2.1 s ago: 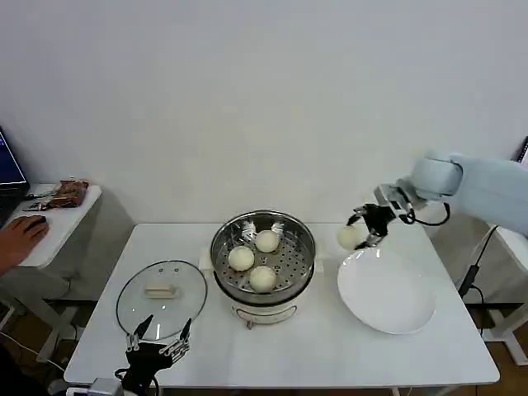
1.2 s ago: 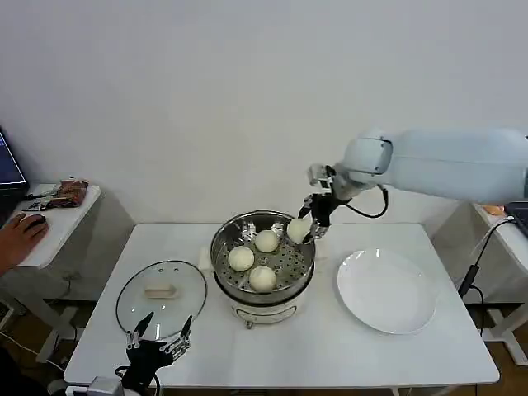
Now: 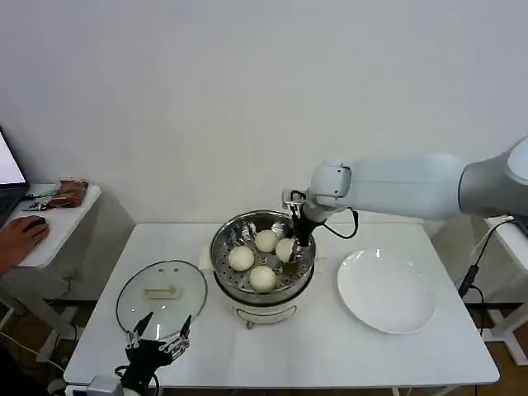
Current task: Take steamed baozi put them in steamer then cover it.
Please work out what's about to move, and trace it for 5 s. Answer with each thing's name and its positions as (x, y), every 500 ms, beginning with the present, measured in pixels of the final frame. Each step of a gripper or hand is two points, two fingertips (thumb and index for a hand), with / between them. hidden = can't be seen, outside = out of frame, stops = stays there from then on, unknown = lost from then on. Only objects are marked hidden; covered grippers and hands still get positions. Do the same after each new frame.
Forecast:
robot's left gripper: (155, 307)/(189, 310) (155, 308)/(188, 310) (154, 309)/(188, 311) (150, 312)/(184, 313) (144, 313)/(178, 314) (141, 308)/(174, 309) (131, 301)/(166, 302) (119, 293)/(154, 297) (114, 288)/(146, 299) (122, 288)/(146, 304) (138, 291)/(151, 308)
robot's right gripper: (287, 263)/(285, 242) (288, 267)/(286, 243) (287, 256)/(287, 231) (288, 233)/(293, 207) (315, 206)/(329, 182) (347, 189)/(371, 170) (370, 201)/(400, 190) (391, 241)/(423, 237) (399, 272)/(432, 269) (407, 285)/(441, 282) (408, 291)/(441, 288)

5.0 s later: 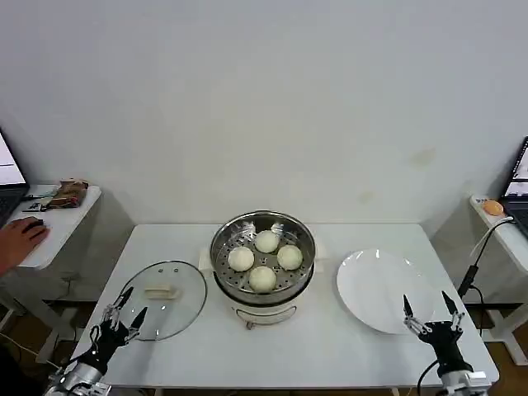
glass lid with cream handle: (162, 300) (162, 300) (162, 300) (162, 300) (162, 300) (159, 299) (155, 296) (151, 293) (142, 281) (135, 261) (139, 246)
robot's left gripper: (138, 291)/(151, 308) (147, 290)/(155, 306) (151, 284)/(158, 300) (153, 278)/(160, 293) (156, 275)/(163, 290) (163, 276)/(167, 286) (165, 285)/(166, 285) (162, 281)/(162, 281) (149, 266)/(149, 266) (138, 247)/(138, 247) (145, 227)/(145, 227)
robot's right gripper: (408, 291)/(441, 288) (408, 296)/(440, 292) (408, 300)/(440, 297) (407, 303)/(439, 300) (406, 306)/(438, 302) stops

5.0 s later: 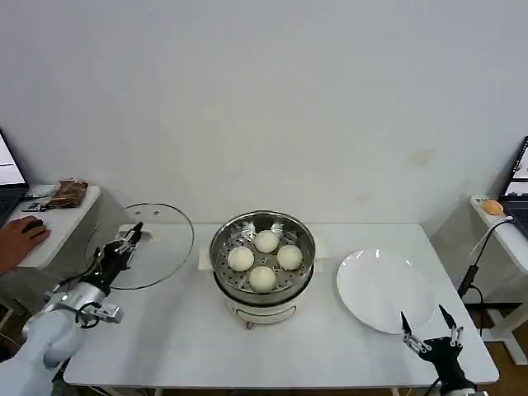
glass lid with cream handle: (139, 246) (166, 239) (194, 238) (212, 240) (230, 242) (247, 245) (256, 248) (262, 252) stops
robot's left gripper: (145, 227)/(145, 227) (173, 219)/(173, 219) (201, 217)/(201, 217) (228, 218)/(228, 218) (248, 222)/(248, 222) (255, 223)/(255, 223) (264, 224)/(264, 224) (272, 229)/(272, 229) (273, 230)/(273, 230) (274, 230)/(274, 230) (273, 219)/(274, 240)

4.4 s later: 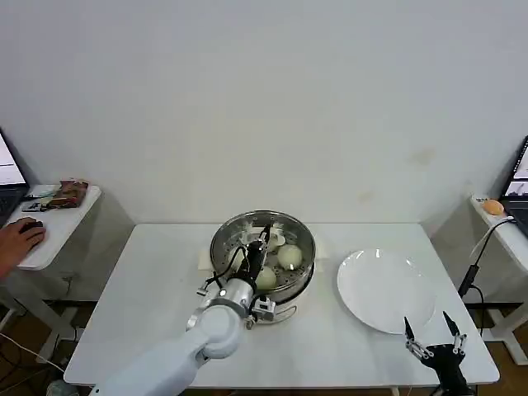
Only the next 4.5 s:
human hand: (18, 221)/(36, 219) (18, 221)/(37, 220) (18, 221)/(37, 220) (18, 221)/(38, 220) (18, 221)/(38, 220) (4, 214)/(12, 213) (5, 205)/(21, 202) (13, 208)/(30, 209) (21, 222)/(43, 220) (21, 222)/(42, 219)
robot's left gripper: (274, 230)/(274, 230) (273, 220)/(274, 241) (264, 219)/(268, 241) (234, 212)/(254, 238) (195, 227)/(225, 243) (151, 256)/(181, 262) (146, 283)/(176, 289) (148, 293)/(177, 299) stops
robot's right gripper: (408, 312)/(441, 308) (409, 313)/(442, 309) (411, 314)/(444, 310) (410, 312)/(443, 307) (407, 306)/(440, 301) (409, 308)/(441, 306) (412, 317)/(444, 316) (413, 319)/(444, 319) (410, 322)/(441, 321) (402, 322)/(433, 322)

